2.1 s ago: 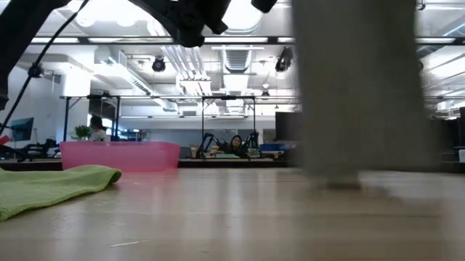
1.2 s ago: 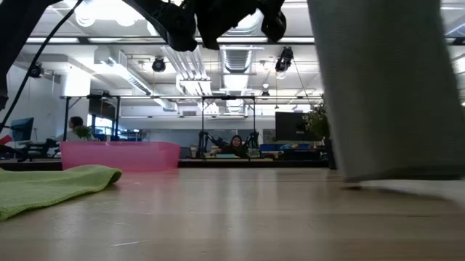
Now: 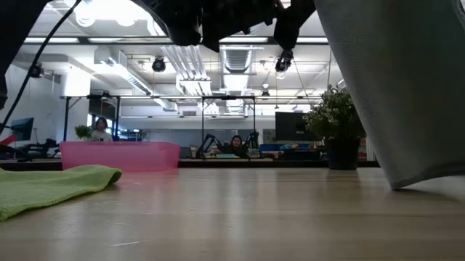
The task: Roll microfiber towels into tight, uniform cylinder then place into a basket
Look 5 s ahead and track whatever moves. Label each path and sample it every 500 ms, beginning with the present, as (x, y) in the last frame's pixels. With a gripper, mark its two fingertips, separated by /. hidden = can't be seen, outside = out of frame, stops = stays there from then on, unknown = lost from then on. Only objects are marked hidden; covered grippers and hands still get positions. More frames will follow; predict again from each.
gray microfiber towel: (405, 83) (405, 83) (403, 83) (382, 81) (329, 87) (276, 96) (292, 102) (341, 130) (360, 138) (359, 141) (363, 143)
robot's left gripper: outside outside outside outside outside (270, 17)/(270, 17) (244, 36)/(244, 36) (190, 82)/(190, 82) (232, 43)/(232, 43) (245, 44)/(245, 40) (294, 52)/(294, 39)
robot's right gripper: outside outside outside outside outside (323, 42)/(323, 42) (327, 41)/(327, 41) (368, 67)/(368, 67) (406, 91)/(406, 91) (405, 93)/(404, 93) (407, 96)/(407, 96)

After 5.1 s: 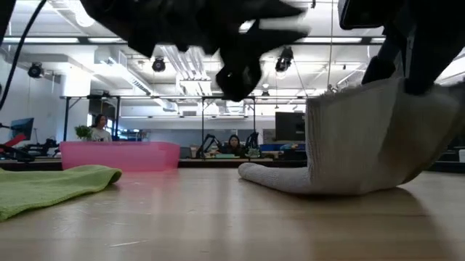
gray microfiber towel: (363, 144) (381, 174) (384, 191) (385, 194) (385, 194) (385, 194) (385, 194) (389, 199) (389, 199) (389, 198) (394, 192)
robot's left gripper: (304, 30)/(304, 14) (314, 136)/(316, 124) (325, 114)/(326, 101) (345, 74)/(348, 57) (292, 80)/(294, 71) (280, 118)/(283, 105) (279, 111)/(282, 91) (279, 106)/(282, 84) stops
robot's right gripper: (410, 102)/(409, 102) outside outside outside outside outside outside outside outside outside outside

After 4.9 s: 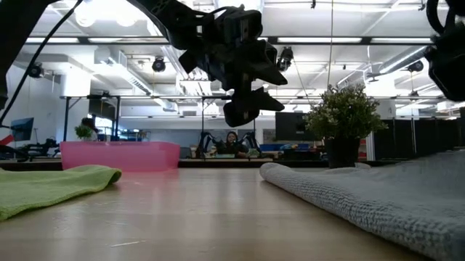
gray microfiber towel: (392, 194) (399, 185) (402, 184) (404, 188) (406, 193) (406, 194) (401, 192) (396, 190) (394, 190) (391, 190) (373, 188)
robot's left gripper: (279, 106)/(282, 84) (279, 106)/(282, 84) (279, 106)/(282, 84) (277, 109)/(280, 87) (277, 109)/(280, 86) (277, 108)/(280, 86) (277, 108)/(280, 85) (279, 75)/(280, 52) (255, 33)/(254, 11) (234, 0)/outside (231, 1)/outside
robot's right gripper: outside outside outside outside outside outside outside outside outside outside (394, 194)/(382, 195)

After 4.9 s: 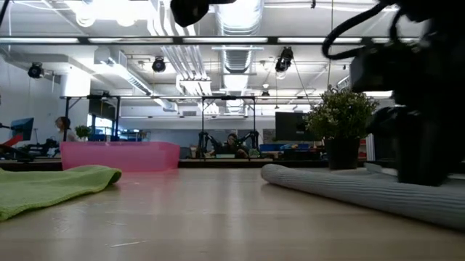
gray microfiber towel: (379, 189) (349, 182) (346, 181) (345, 181) (345, 181) (346, 182) (347, 179) (348, 175) (348, 172) (343, 168) (336, 163)
robot's left gripper: (233, 1)/outside (226, 8)/outside (216, 46)/(204, 40) (270, 81)/(255, 88) (271, 143)/(252, 159) (268, 150)/(247, 167) (277, 139)/(258, 155) (274, 153)/(250, 170) (272, 163)/(251, 181) (264, 171)/(235, 189) (258, 177)/(232, 196)
robot's right gripper: (418, 197)/(400, 197) (313, 175)/(318, 179) (343, 80)/(337, 92) (459, 96)/(400, 105) (445, 205)/(388, 188) (417, 208)/(391, 199) (403, 202)/(395, 199) (393, 169)/(393, 169) (379, 152)/(379, 153) (373, 154)/(373, 154) (361, 141)/(361, 141)

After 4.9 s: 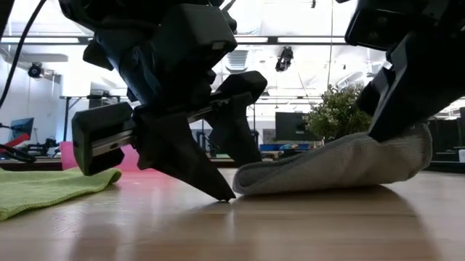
gray microfiber towel: (339, 165) (335, 163) (335, 165) (333, 171) (335, 173) (336, 178) stops
robot's left gripper: (259, 176)/(232, 196) (256, 178)/(232, 195) (246, 182)/(239, 187) (228, 185)/(228, 185) (227, 173)/(227, 173) (221, 195)/(221, 195) (244, 185)/(244, 185) (228, 102)/(228, 102) (280, 133)/(280, 133) (264, 157)/(264, 157) (284, 40)/(284, 40)
robot's right gripper: (366, 144)/(366, 144) (358, 139)/(358, 139) (359, 141)/(359, 141) (370, 156)/(370, 156) (385, 180)/(385, 180) (397, 208)/(397, 208) (394, 211)/(394, 211) (390, 208)/(390, 208) stops

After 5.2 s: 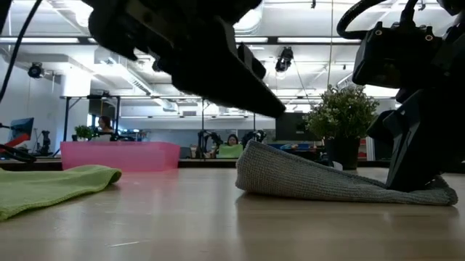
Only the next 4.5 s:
gray microfiber towel: (334, 179) (341, 186) (340, 186) (341, 185) (341, 183) (341, 183) (341, 183) (342, 183) stops
robot's left gripper: (278, 109)/(278, 109) (259, 187)/(259, 187) (258, 188)/(258, 188) (256, 191)/(256, 191) stops
robot's right gripper: (388, 205)/(388, 205) (386, 204)/(386, 204) (382, 201)/(382, 201) (383, 197)/(375, 198) (388, 161)/(379, 168) (389, 128)/(375, 134) (360, 144)/(349, 146) (383, 179)/(347, 172) (356, 192)/(336, 183) (381, 207)/(352, 193)

